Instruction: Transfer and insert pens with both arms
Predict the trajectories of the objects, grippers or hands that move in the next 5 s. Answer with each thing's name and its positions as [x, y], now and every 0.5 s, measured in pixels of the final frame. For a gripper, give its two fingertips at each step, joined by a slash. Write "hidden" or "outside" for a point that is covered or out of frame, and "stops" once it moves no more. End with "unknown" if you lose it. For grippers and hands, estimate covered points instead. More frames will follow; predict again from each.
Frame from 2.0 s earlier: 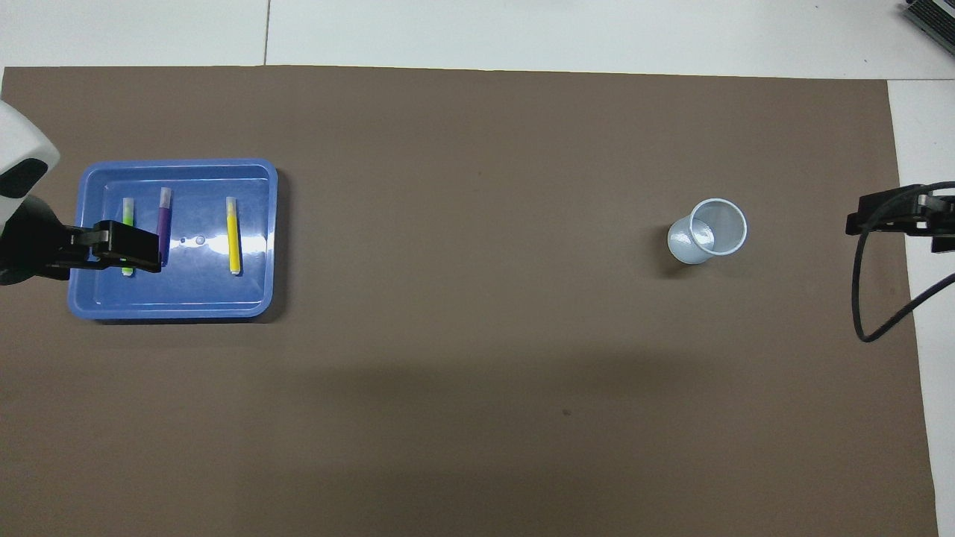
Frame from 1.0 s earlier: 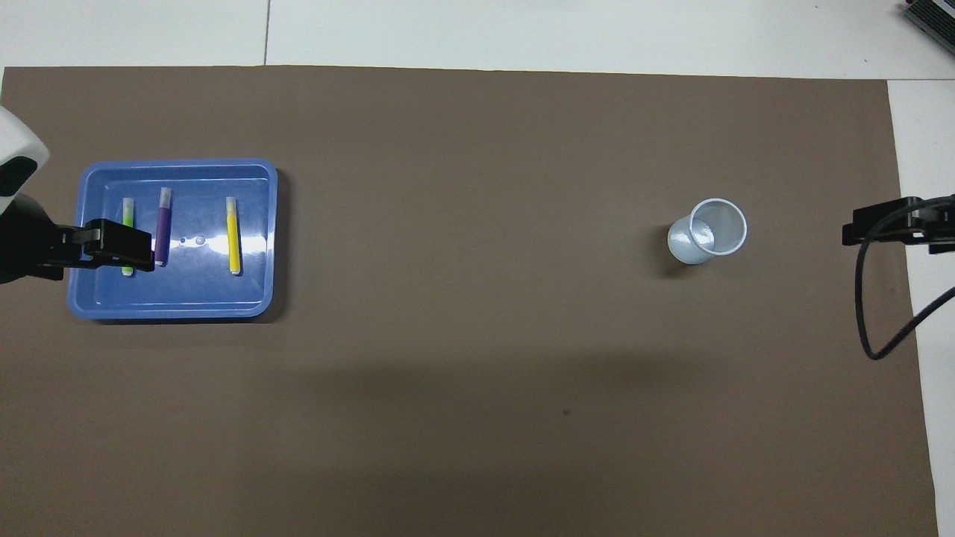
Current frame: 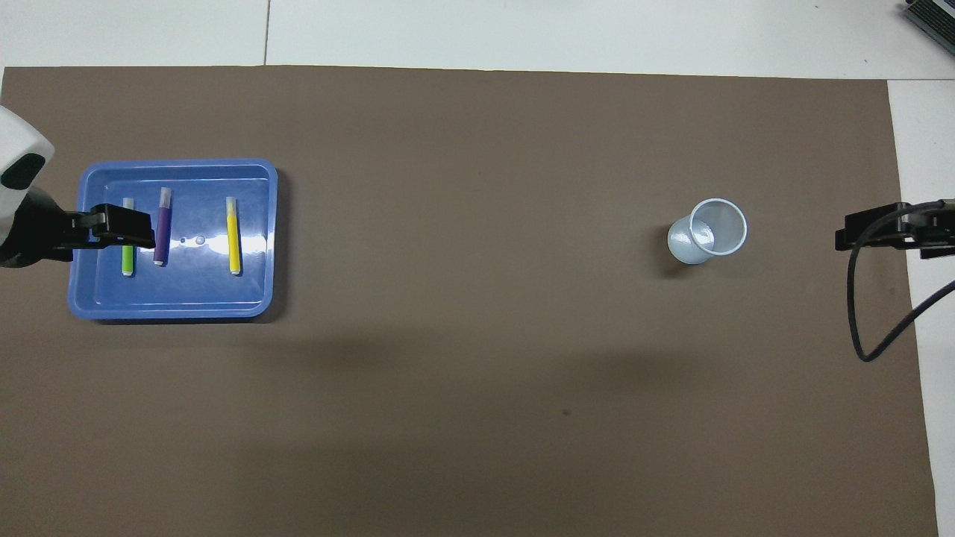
yellow pen: [233, 236] [233, 236] [233, 236] [233, 236] [233, 236] [233, 236] [233, 236] [233, 236] [236, 236] [225, 233] [208, 228]
robot's left gripper: [147, 238]/[68, 250] [166, 229]/[95, 242] [199, 208]/[136, 217] [226, 198]/[170, 206] [236, 197]/[183, 203] [247, 204]/[196, 209] [249, 208]/[202, 213] [243, 211]/[225, 213] [239, 212]/[229, 213] [230, 211]/[220, 212] [209, 203]/[199, 204]
robot's right gripper: [923, 250]/[843, 242] [923, 250]/[843, 242] [924, 244]/[844, 236] [930, 240]/[850, 231] [941, 238]/[860, 228] [943, 238]/[862, 228] [946, 237]/[864, 227] outside/[876, 226] outside/[899, 226] stops

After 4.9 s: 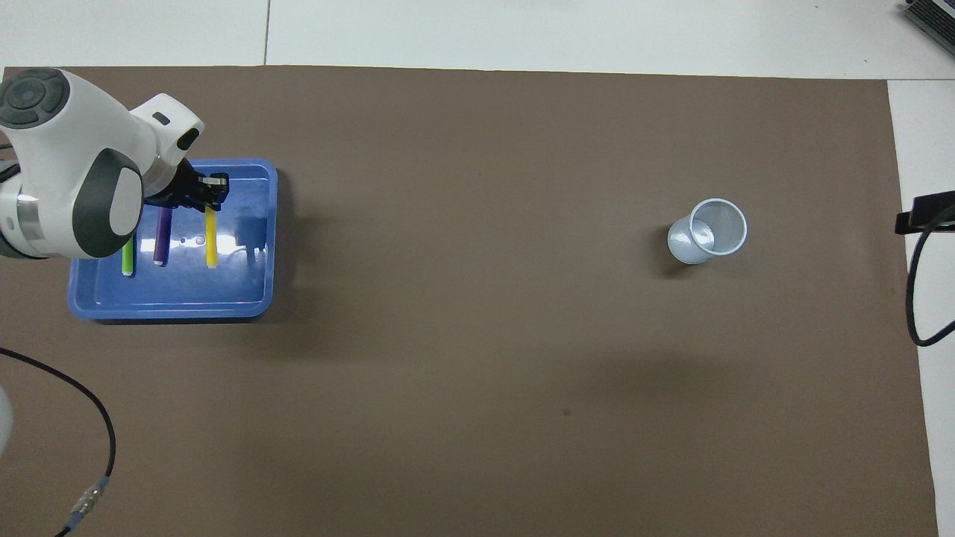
yellow pen: [210, 227] [198, 232] [191, 242] [185, 237] [217, 237] [310, 255] [397, 280] [450, 285] [475, 280] [494, 280] [505, 271]
robot's left gripper: [214, 203]/[204, 204] [199, 206]/[188, 210] [184, 213]/[173, 220] [155, 217]/[146, 229] [181, 220]/[176, 234] [286, 247]/[285, 262] [371, 279]/[371, 294] [412, 275]/[414, 290] [433, 277]/[435, 293] [449, 277]/[451, 293] [462, 265]/[464, 280]
robot's right gripper: outside/[905, 225] outside/[882, 225] outside/[890, 234] outside/[886, 259] [922, 219]/[866, 274] [876, 214]/[834, 283] [848, 210]/[827, 290] [799, 218]/[788, 294] [751, 222]/[740, 290] [696, 220]/[685, 283] [656, 229]/[649, 289]

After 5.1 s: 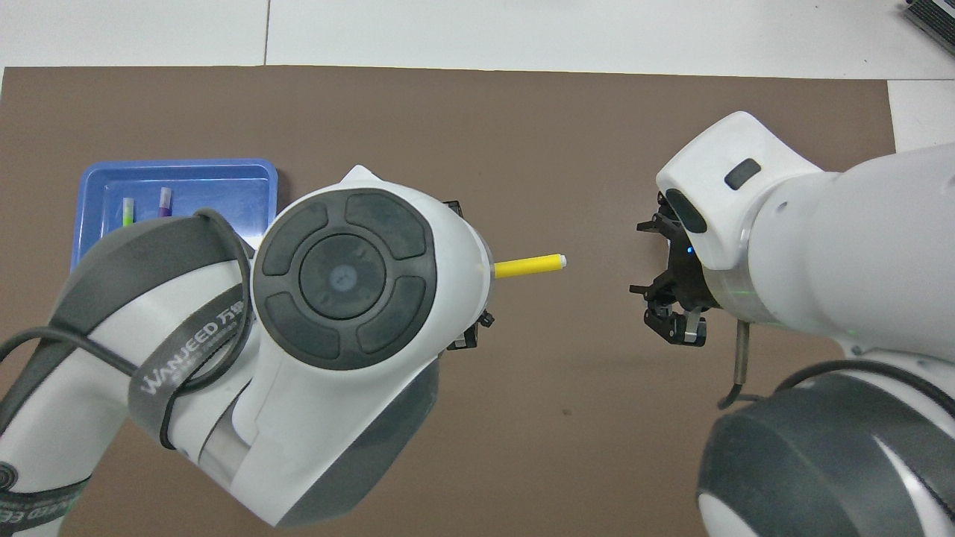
yellow pen: [507, 268] [511, 272] [513, 272] [518, 268] [520, 268] [521, 268] [524, 264] [526, 262] [531, 253] [544, 251] [610, 241]
robot's left gripper: [463, 265]/[465, 280] [467, 267]/[469, 282] [469, 267]/[472, 283] [472, 264]/[474, 280] [473, 265]/[476, 280] [474, 264]/[476, 279] [473, 257]/[475, 272] [475, 256]/[477, 271] [476, 226]/[483, 289] [472, 215]/[479, 299] [415, 165]/[428, 248]
robot's right gripper: [649, 230]/[643, 287] [615, 235]/[609, 288] [592, 234]/[585, 282] [580, 235]/[574, 278] [568, 243]/[562, 277] [567, 247]/[562, 274] [567, 249]/[563, 268] [568, 248]/[564, 268] [571, 248]/[568, 266] [576, 248]/[573, 265] [642, 235]/[638, 252]

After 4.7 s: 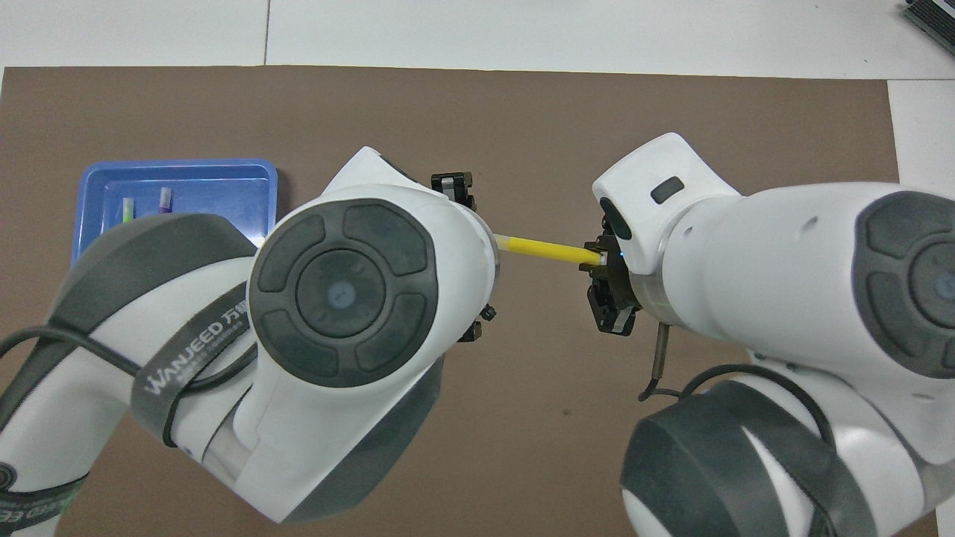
yellow pen: [549, 251] [650, 235] [750, 218] [779, 218] [760, 230] [749, 239] [739, 242] [718, 233] stops
robot's left gripper: [464, 208]/[470, 292] [392, 157]/[401, 239] [330, 147]/[323, 226] [221, 152]/[183, 219] [161, 192]/[96, 232] [159, 205]/[91, 221] [180, 194]/[121, 199] [164, 185]/[108, 188] [188, 191]/[136, 193] [191, 193]/[152, 195] [167, 195]/[156, 195]
robot's right gripper: [591, 249]/[587, 265] [698, 224]/[693, 240] [830, 220]/[823, 234] [828, 232]/[820, 243] [800, 246]/[793, 256] [789, 255]/[782, 264] [781, 258]/[775, 267] [794, 243]/[766, 278] [824, 228]/[784, 272] [844, 229]/[788, 265] [863, 221]/[806, 256]

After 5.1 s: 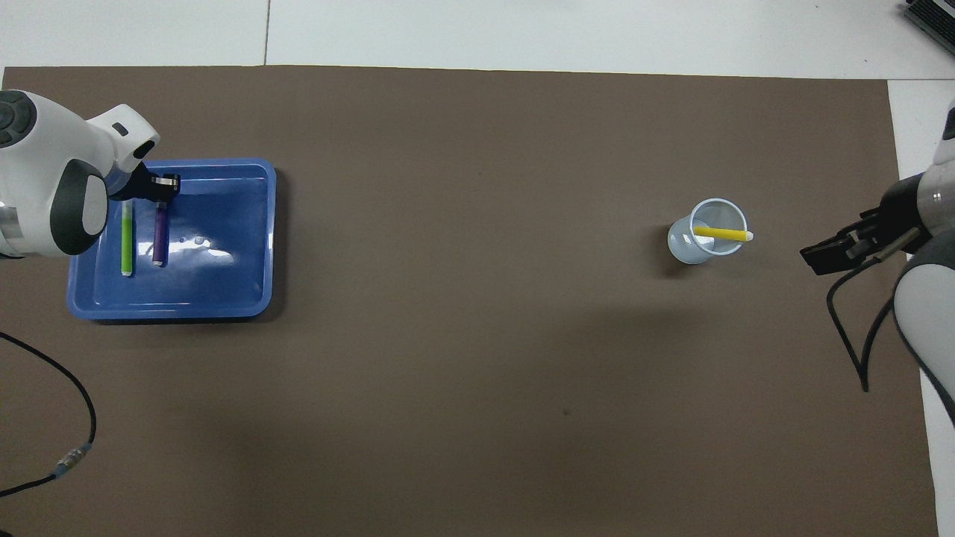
purple pen: [161, 228] [161, 231] [156, 231] [161, 222] [189, 225] [217, 229] [275, 238] [367, 250] [449, 260] [512, 265] [540, 260]
robot's left gripper: [166, 195]/[156, 195] [168, 198]/[158, 198] [164, 202]/[154, 202] [163, 189]/[152, 190] [158, 193]/[146, 197] [198, 193]/[187, 202] [226, 213]/[220, 227] [319, 243]/[318, 258] [405, 261]/[407, 277] [454, 267]/[458, 283] [485, 266]/[489, 282]
robot's right gripper: [865, 221]/[808, 256] [876, 219]/[817, 254] [914, 210]/[851, 251] [951, 214]/[889, 267] outside/[912, 275] [941, 209]/[888, 274] [912, 230]/[839, 256] [844, 261]/[779, 235] [776, 283]/[735, 217] [675, 261]/[658, 183] [621, 253]/[610, 191]

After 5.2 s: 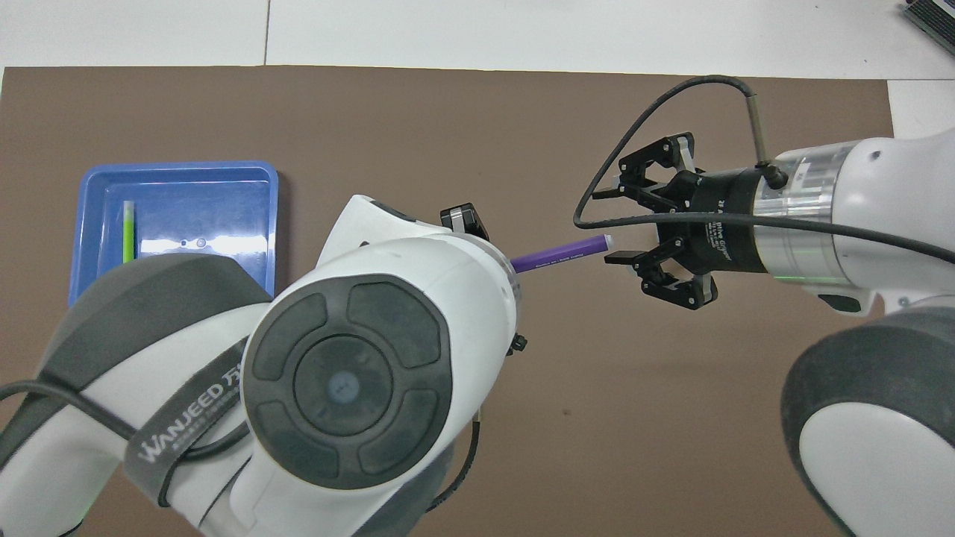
purple pen: [548, 258] [550, 262] [551, 263] [560, 263] [570, 264] [641, 277] [768, 310] [816, 280] [816, 231] [779, 199] [740, 169]
robot's left gripper: [487, 261]/[492, 277] [491, 266]/[495, 282] [490, 265]/[495, 281] [488, 257]/[497, 288] [482, 233]/[501, 317] [452, 225]/[451, 306] [334, 171]/[316, 248] [248, 161]/[211, 228] [159, 173]/[100, 223] [111, 196]/[39, 219] [106, 197]/[40, 206]
robot's right gripper: [614, 255]/[602, 195] [596, 268]/[583, 219] [590, 258]/[586, 242] [593, 256]/[589, 240] [599, 253]/[596, 237] [679, 265]/[672, 251] [796, 282]/[784, 273] [854, 255]/[841, 249] [851, 202]/[838, 198] [823, 157]/[812, 152] [768, 147]/[759, 140]

